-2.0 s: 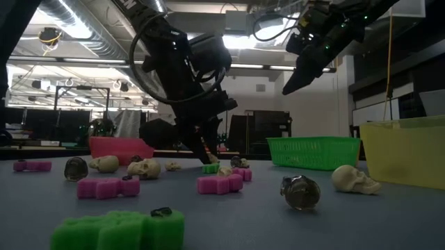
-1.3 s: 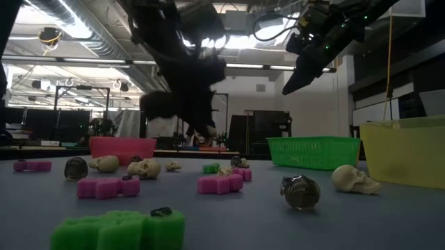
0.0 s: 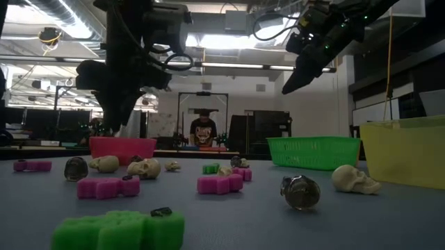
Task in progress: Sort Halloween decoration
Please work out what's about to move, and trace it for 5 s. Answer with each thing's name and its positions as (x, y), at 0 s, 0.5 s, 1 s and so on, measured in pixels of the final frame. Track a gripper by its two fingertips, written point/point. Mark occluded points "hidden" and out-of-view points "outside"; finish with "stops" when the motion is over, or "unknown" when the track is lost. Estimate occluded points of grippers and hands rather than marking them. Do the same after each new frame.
pink foam shape: (33, 166) (33, 166) (33, 166) (33, 166) (33, 166) (33, 166) (33, 166) (61, 148) (109, 119) (157, 89) (185, 75)
robot's left gripper: (123, 126)/(116, 130) (120, 125)/(112, 130) (111, 110)/(105, 112) (97, 96)/(92, 94) (36, 153)/(21, 152) (29, 164)/(12, 166) (20, 171)/(8, 173) (16, 172)/(14, 172) (39, 153)/(38, 153) (150, 93)/(150, 92) (186, 79)/(186, 78)
robot's right gripper: (283, 90)/(283, 93) (283, 90)/(283, 93) (283, 90)/(283, 94) (283, 90)/(283, 93) (273, 71)/(271, 80) (256, 33)/(250, 43) (241, 34)/(232, 45) (206, 71)/(200, 78) (201, 82)/(196, 88) (192, 65)/(191, 76) (185, 43)/(187, 65)

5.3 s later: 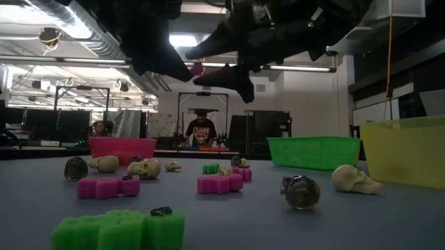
pink foam shape: (193, 72) (194, 72) (194, 72) (194, 73) (197, 81) (223, 99) (282, 116) (319, 125) (320, 125) hidden hidden
robot's left gripper: (188, 79)/(188, 78) (189, 79)/(189, 78) (189, 79)/(189, 79) (189, 79)/(189, 79) (188, 80)/(189, 78) (183, 86)/(185, 81) stops
robot's right gripper: (186, 59)/(194, 83) (188, 66)/(197, 91) (190, 71)/(195, 85) (192, 75)/(193, 78) (192, 76)/(193, 79) (215, 99)/(217, 101) (288, 115)/(289, 115) (317, 121)/(319, 121) (317, 121)/(319, 120) (314, 122)/(322, 120) (312, 123)/(321, 121)

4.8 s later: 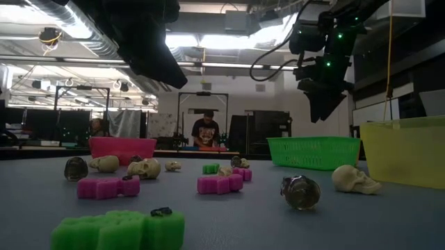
beige skull: (355, 180) (355, 180) (355, 180) (355, 180) (355, 180) (355, 180) (356, 180) (343, 168) (256, 111) (176, 73) (150, 85)
robot's left gripper: (182, 87)/(184, 83) (181, 88)/(182, 82) (168, 85)/(163, 74) (143, 75)/(130, 60) (145, 75)/(133, 61) (145, 75)/(133, 61) (145, 75)/(133, 61) (140, 73)/(127, 58) (62, 48)/(33, 25) (22, 24)/outside (35, 22)/outside
robot's right gripper: (313, 122)/(323, 119) (301, 110)/(308, 114) (290, 65)/(290, 79) (355, 78)/(330, 96) (344, 157)/(323, 154) (361, 200)/(334, 187) (360, 199)/(337, 189) (348, 193)/(340, 189) (248, 111)/(244, 111) (160, 59)/(162, 61) (142, 81)/(145, 82)

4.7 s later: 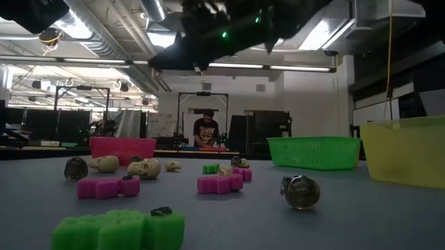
beige skull: (156, 69) (145, 95) (144, 99) hidden hidden hidden hidden hidden hidden hidden hidden
robot's right gripper: (149, 63)/(152, 65) (139, 91)/(142, 92) (137, 93)/(141, 94) (137, 93)/(141, 94) (137, 95)/(148, 95) (154, 89)/(164, 92) (210, 93)/(217, 99) (230, 116)/(241, 121) (222, 142)/(237, 143) (223, 154)/(238, 153) (225, 171)/(241, 169)

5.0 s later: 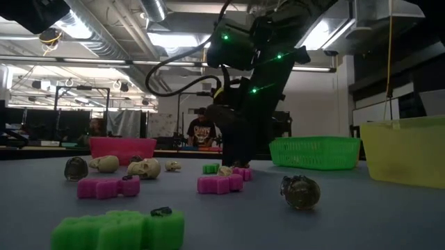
dark metallic skull: (236, 162) (236, 162) (236, 162) (237, 145) (298, 92) (363, 89) (417, 114) (417, 115) hidden hidden hidden
robot's left gripper: (36, 23)/outside (35, 23)/outside (36, 23)/outside (36, 23)/outside (58, 25)/(31, 4) (59, 24)/(34, 3) (62, 24)/(37, 3) (62, 24)/(37, 3) (62, 24)/(37, 4) (83, 25)/(66, 9) (111, 58)/(102, 50)
robot's right gripper: (225, 171)/(241, 169) (229, 171)/(236, 170) (230, 170)/(235, 169) (234, 146)/(238, 147) (284, 88)/(284, 91) (395, 93)/(387, 94) outside/(437, 100) outside/(438, 100) outside/(437, 100) outside/(429, 101) outside/(425, 101)

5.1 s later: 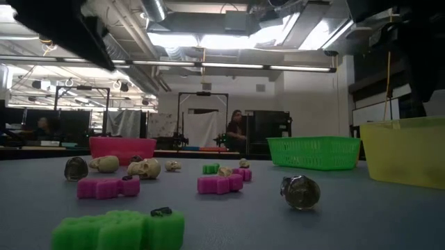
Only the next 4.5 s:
beige skull: (104, 164) (104, 164) (105, 164) (106, 164) (108, 164) (108, 164) (109, 164) (111, 164) (113, 162) (143, 116)
robot's left gripper: (114, 71)/(105, 64) (117, 126)/(109, 126) (119, 147)/(110, 147) (113, 154)/(104, 155) (109, 166)/(100, 168) (116, 166)/(107, 168) (116, 166)/(111, 167) (116, 166)/(113, 166) (117, 164)/(114, 164) (145, 118)/(143, 117)

